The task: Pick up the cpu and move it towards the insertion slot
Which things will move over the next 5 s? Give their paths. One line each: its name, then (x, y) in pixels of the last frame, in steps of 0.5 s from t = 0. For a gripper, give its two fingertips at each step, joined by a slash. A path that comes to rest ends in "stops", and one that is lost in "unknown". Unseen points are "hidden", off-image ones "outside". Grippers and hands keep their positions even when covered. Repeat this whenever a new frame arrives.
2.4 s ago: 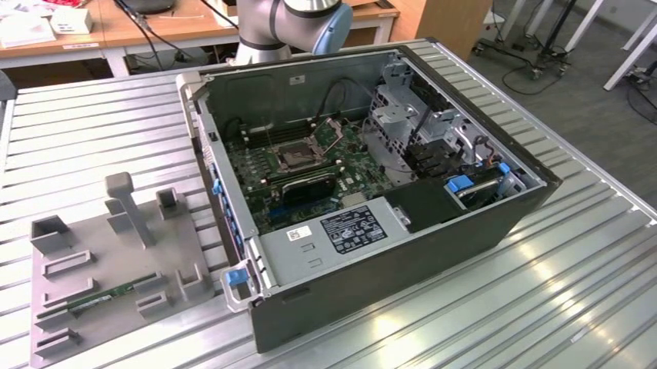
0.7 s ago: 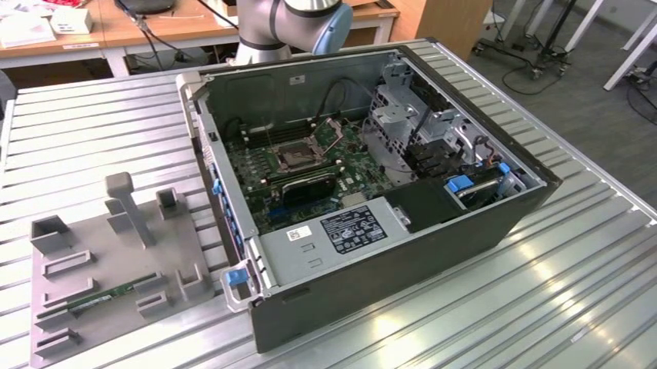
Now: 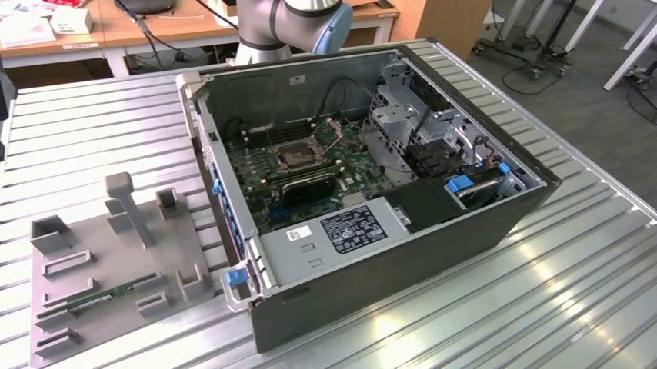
square silver CPU: hidden hidden hidden hidden hidden (0, 156) (0, 154) (6, 152) (14, 150) (20, 150) (26, 149)
black two-finger gripper: outside outside outside outside outside (0, 166)/(13, 156) (0, 164)/(24, 154) (0, 162)/(33, 152) (0, 161)/(41, 150) (0, 160)/(49, 149) (0, 159)/(56, 148)

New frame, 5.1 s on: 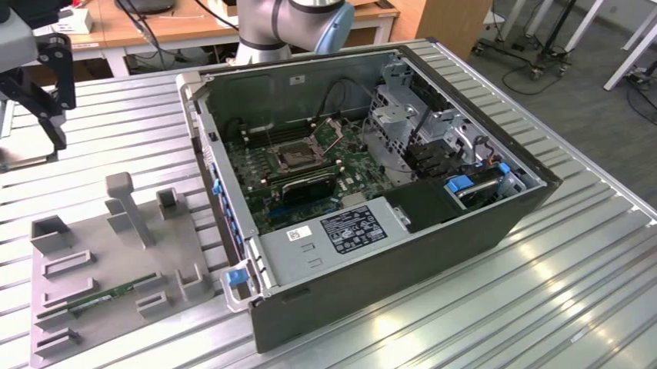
square silver CPU: (28, 149) (38, 146) (46, 144) (56, 142) (67, 140) (76, 138) (83, 137) (90, 136) (98, 135) (101, 134) (106, 134)
black two-finger gripper: (0, 159)/(57, 148) (9, 157)/(68, 146) (17, 155)/(77, 144) (28, 153)/(86, 142) (41, 151)/(97, 140) (49, 149)/(105, 138) (57, 148)/(112, 137) (64, 147)/(119, 136) (72, 145)/(126, 135) (75, 145)/(128, 134) (82, 143)/(133, 134)

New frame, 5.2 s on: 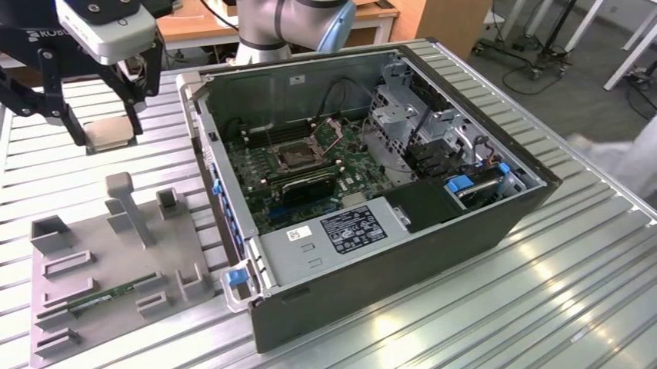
square silver CPU: (109, 133) (118, 131) (130, 129) (146, 126) (162, 123) (177, 120) (193, 118) (208, 115) (223, 113) (238, 110) (251, 108)
black two-finger gripper: (84, 142)/(135, 133) (94, 141)/(145, 131) (106, 138)/(157, 129) (123, 136)/(172, 127) (139, 133)/(187, 123) (155, 130)/(202, 120) (171, 127)/(216, 118) (187, 124)/(230, 115) (202, 122)/(245, 112) (218, 119)/(259, 109) (232, 116)/(272, 107)

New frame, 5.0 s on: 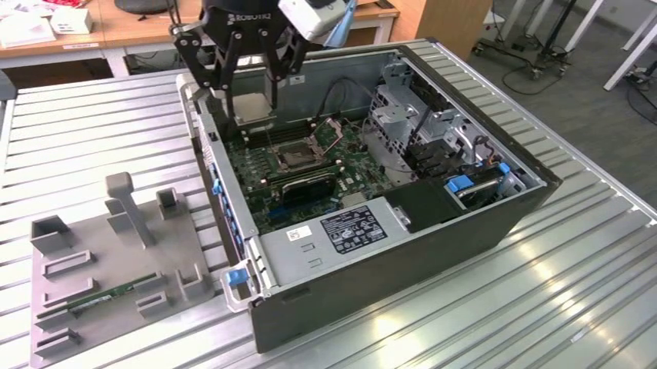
square silver CPU: (251, 108) (265, 105) (279, 102) (294, 99) (302, 98) (310, 97) (319, 95) (327, 94) stops
black two-finger gripper: (232, 116)/(272, 107) (247, 113)/(286, 104) (262, 110)/(300, 102) (277, 108)/(313, 99) (286, 106)/(321, 98) (294, 104)/(329, 97) (303, 103)/(338, 95) (312, 101)/(346, 94) stops

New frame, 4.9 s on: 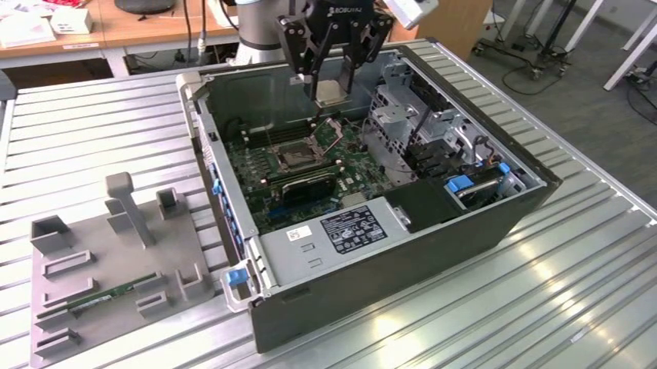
square silver CPU: (328, 92) (326, 92) (324, 92) (321, 95) (317, 97) (313, 97) (311, 98) (307, 101) (305, 103) stops
black two-finger gripper: (313, 99)/(347, 92) (311, 98)/(344, 91) (308, 99)/(341, 91) (306, 101)/(338, 94) (302, 103)/(334, 97) (299, 104)/(331, 97) (297, 105)/(327, 98) (294, 107)/(324, 101) (292, 109)/(321, 103) stops

